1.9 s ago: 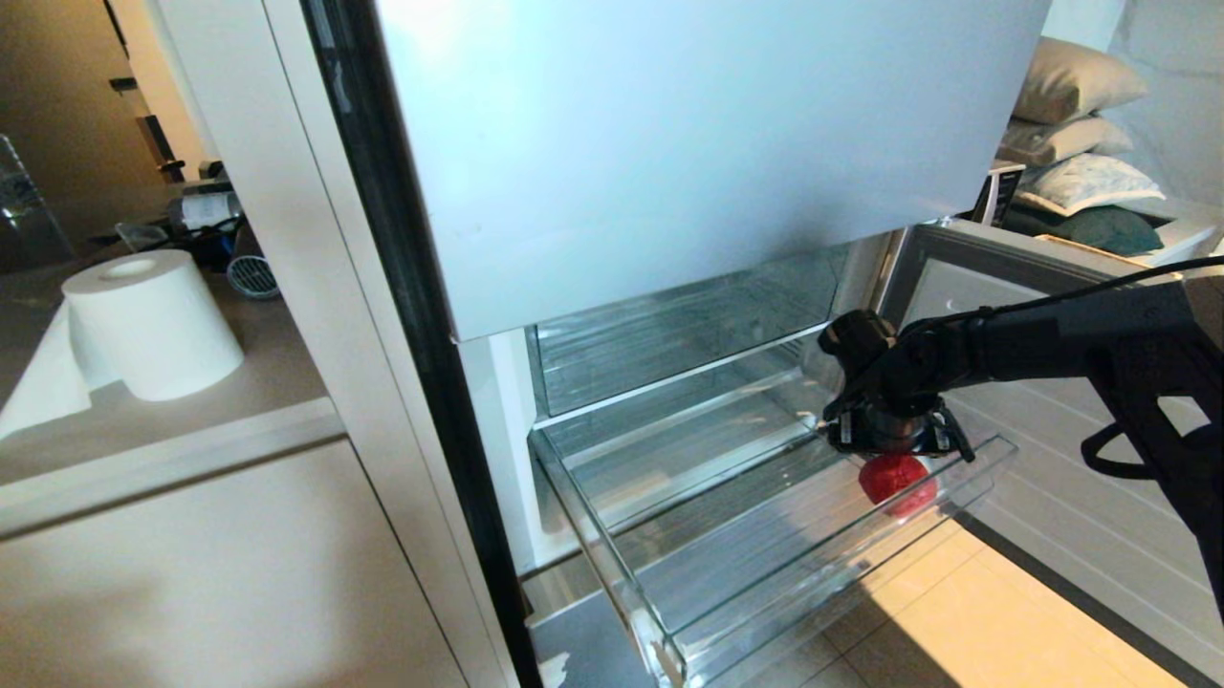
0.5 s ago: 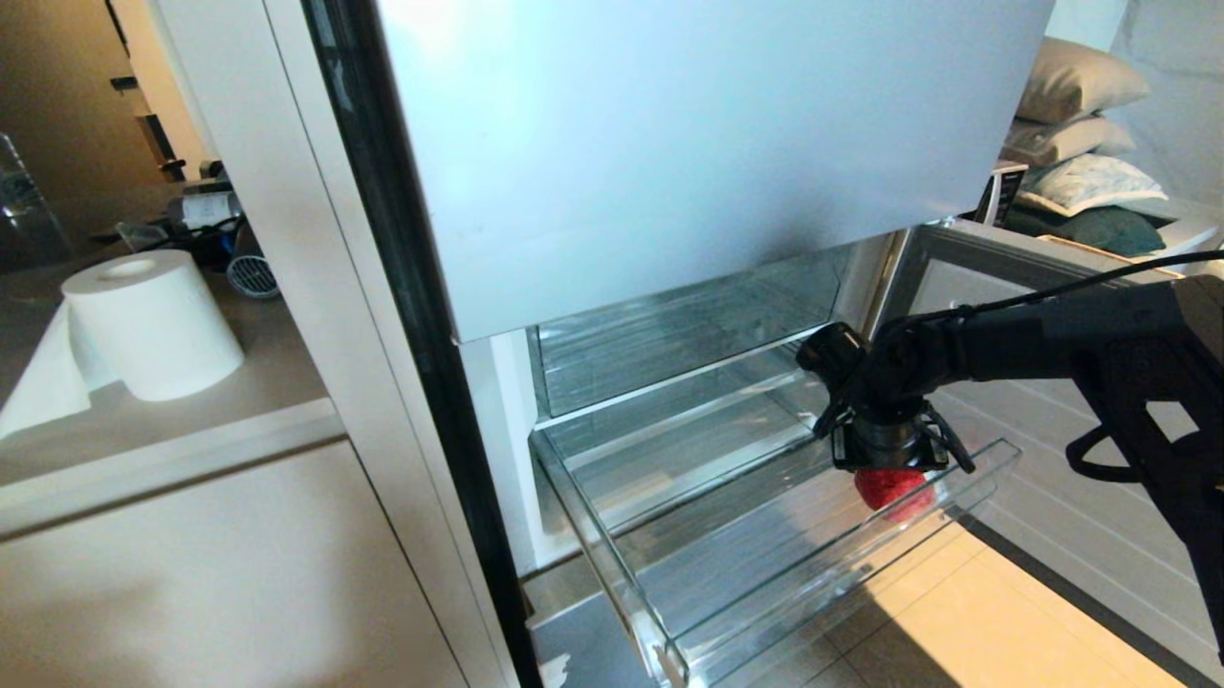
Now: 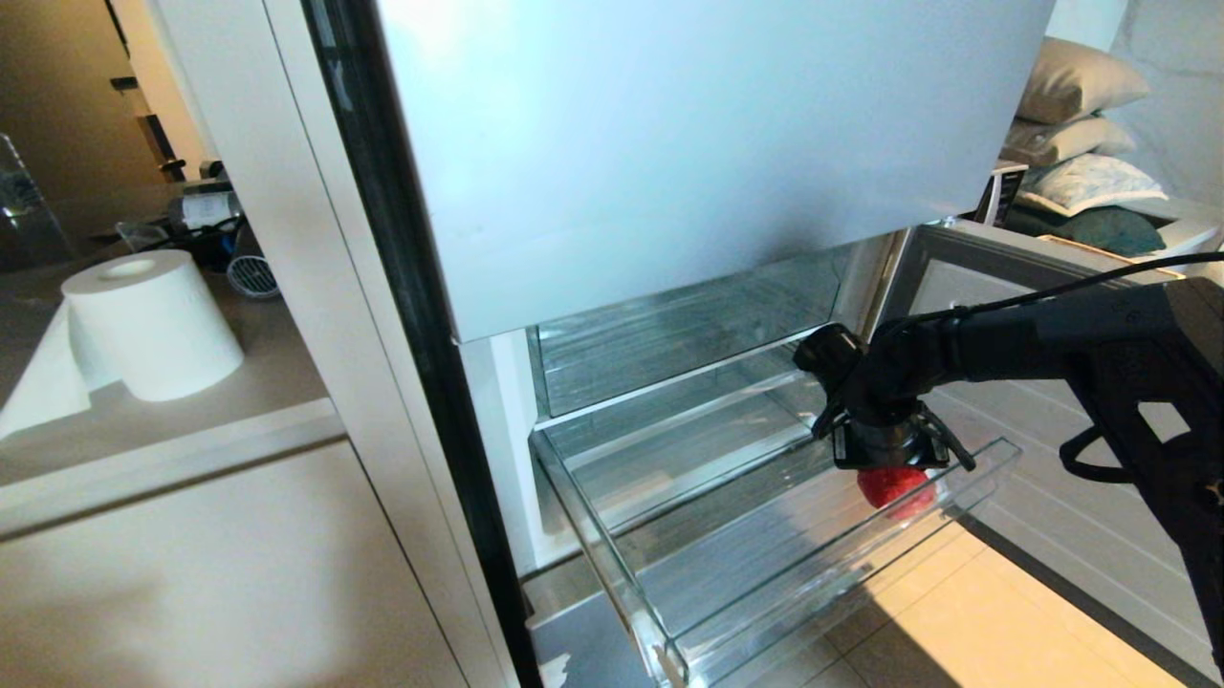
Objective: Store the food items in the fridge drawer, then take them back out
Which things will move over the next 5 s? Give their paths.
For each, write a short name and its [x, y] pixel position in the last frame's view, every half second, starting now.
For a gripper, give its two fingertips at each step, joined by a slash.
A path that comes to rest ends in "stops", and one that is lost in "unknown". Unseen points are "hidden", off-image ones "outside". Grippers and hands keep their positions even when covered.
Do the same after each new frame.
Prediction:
red apple: [895, 484] [884, 442] [842, 403] [862, 387] [912, 404] [987, 438] [1081, 424] hidden hidden [1197, 684] [1184, 683]
robot's right gripper: [863, 463]/[911, 465] [847, 420]/[892, 419] [806, 379]/[851, 377] [809, 354]/[861, 349] [856, 386]/[914, 376] [918, 432]/[985, 420] [1125, 395]/[1213, 392] outside outside outside outside

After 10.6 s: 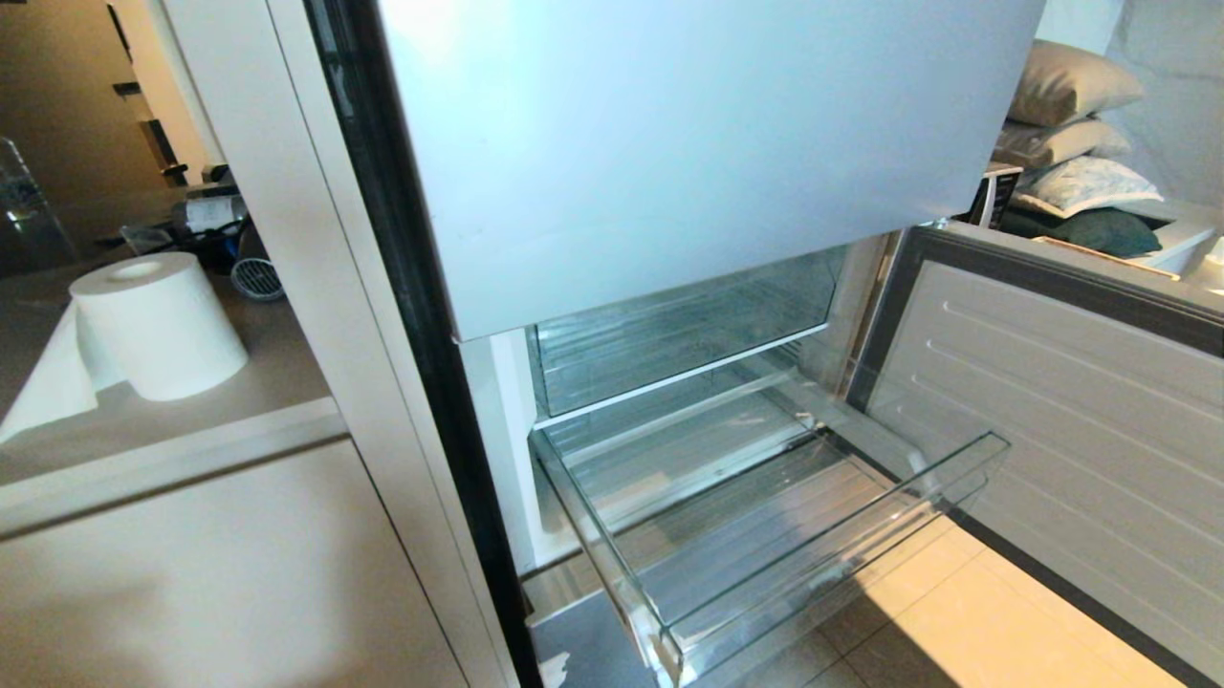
clear plastic fridge drawer: [759, 499] [759, 499] [759, 499] [759, 499] [759, 499] [759, 499] [759, 499] [755, 494] [688, 428] [677, 409] [677, 409]
robot's right gripper: outside outside outside outside outside [1104, 567]/[1106, 567] [990, 632]/[992, 632] [853, 587]/[855, 587] [774, 443]/[776, 443] [820, 504]/[822, 504] [1057, 570]/[1059, 570]

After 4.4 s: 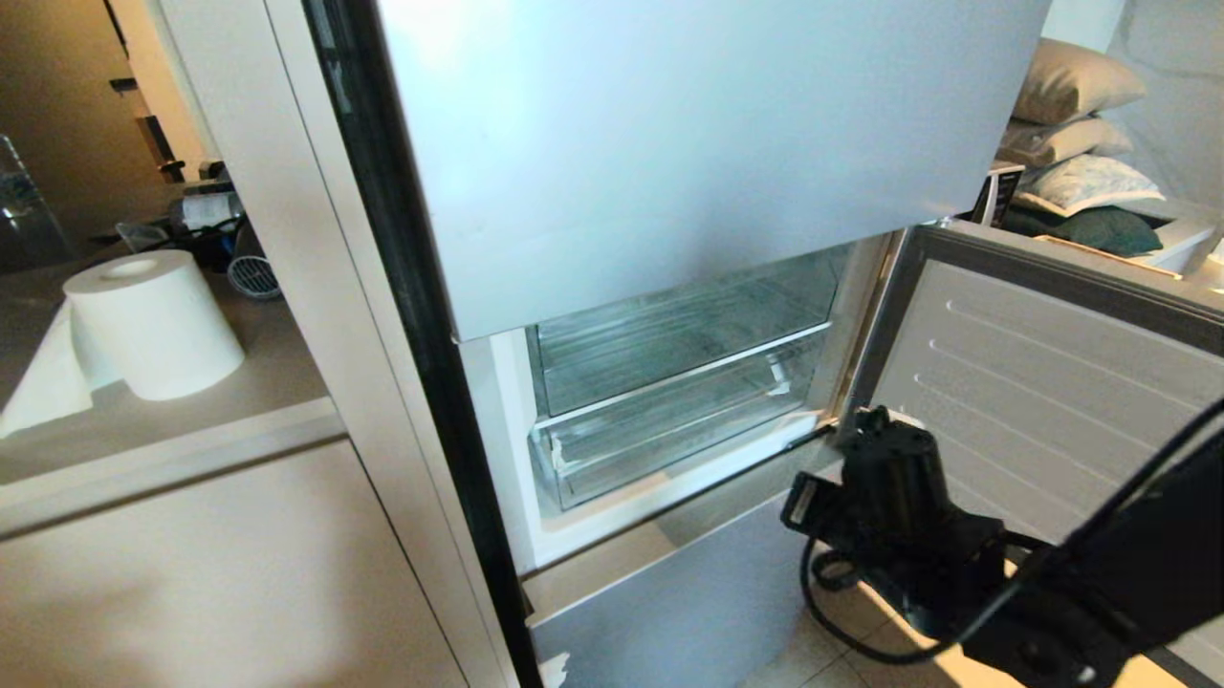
clear plastic fridge drawer: [677, 409] [677, 409] [677, 409] [677, 409] [676, 405] [673, 378] [671, 357] stops
silver fridge door with white lining: [1090, 438] [1090, 438] [1090, 438] [1090, 438] [1087, 434] [1067, 408] [1050, 386] stops
robot's right gripper: [800, 481]/[802, 482] [988, 561]/[990, 561] outside outside outside outside outside outside outside outside outside

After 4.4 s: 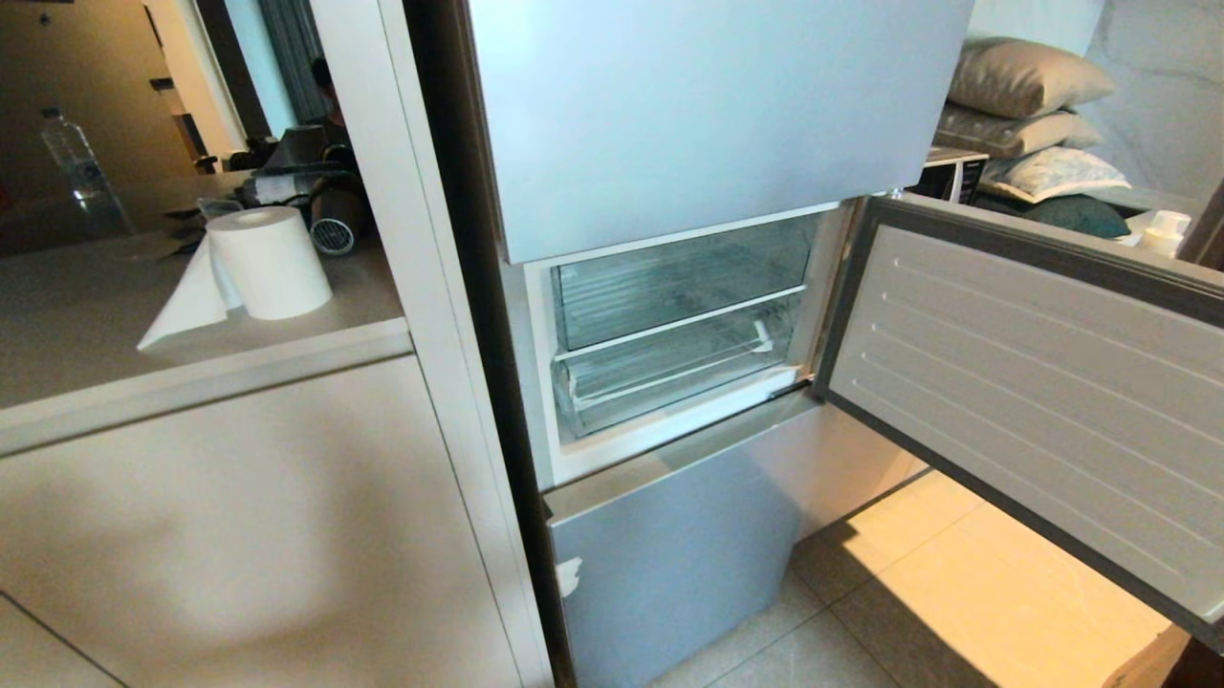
silver fridge door with white lining: [1050, 386] [1049, 390] [1048, 393] [1047, 401] [1042, 415] [1034, 428] [979, 427] [855, 402] [731, 376] [714, 361] [704, 352]
robot's right gripper: outside outside outside outside outside outside [1186, 417]/[1186, 419] [924, 371]/[924, 373] [709, 353]/[711, 354] [686, 346]/[687, 347] [932, 388]/[934, 388]

